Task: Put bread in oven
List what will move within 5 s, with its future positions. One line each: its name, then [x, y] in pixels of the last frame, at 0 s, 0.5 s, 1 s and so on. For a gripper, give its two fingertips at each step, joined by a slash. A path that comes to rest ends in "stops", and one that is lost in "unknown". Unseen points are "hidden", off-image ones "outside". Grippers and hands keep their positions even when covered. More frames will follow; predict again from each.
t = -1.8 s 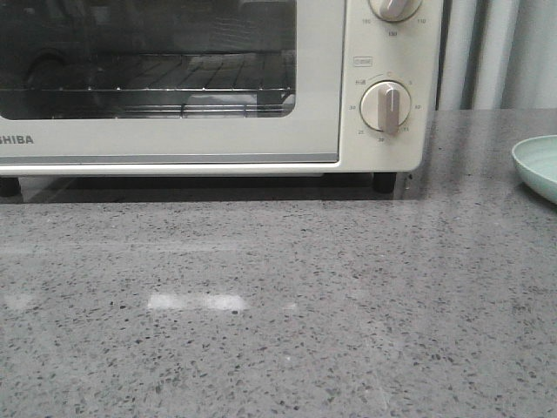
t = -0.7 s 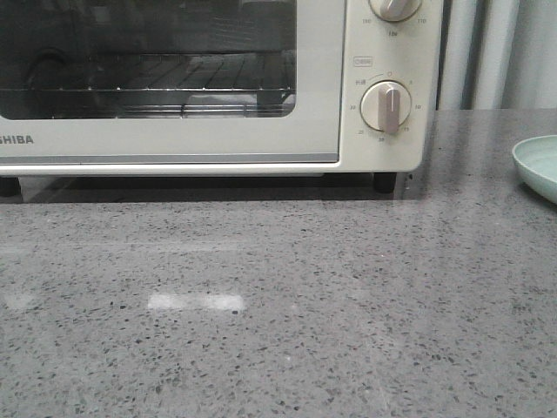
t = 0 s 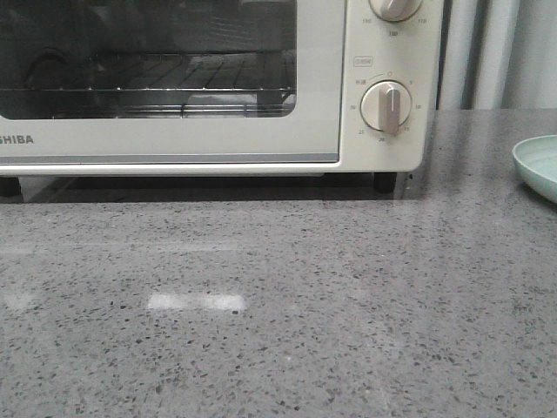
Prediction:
oven door with glass window: [169, 82] [169, 82] [169, 82] [169, 82] [169, 83] [173, 165] [176, 232] stops

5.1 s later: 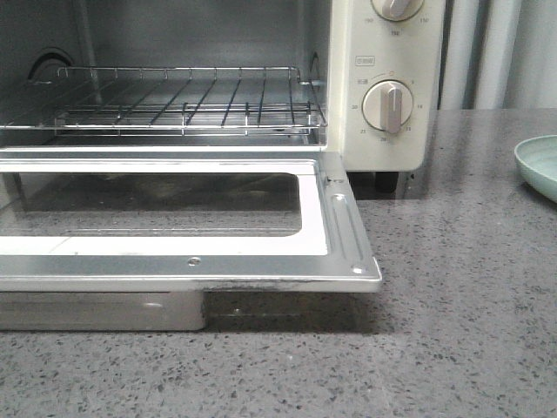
golden croissant bread: hidden hidden hidden [474, 12] [352, 16] [183, 23] [180, 49] [184, 36] [203, 65] [209, 73] [209, 73]
right gripper: outside outside outside outside outside outside [188, 32]/[207, 23] [191, 18]/[211, 12] [175, 32]/[193, 15] [118, 24]/[138, 3] outside

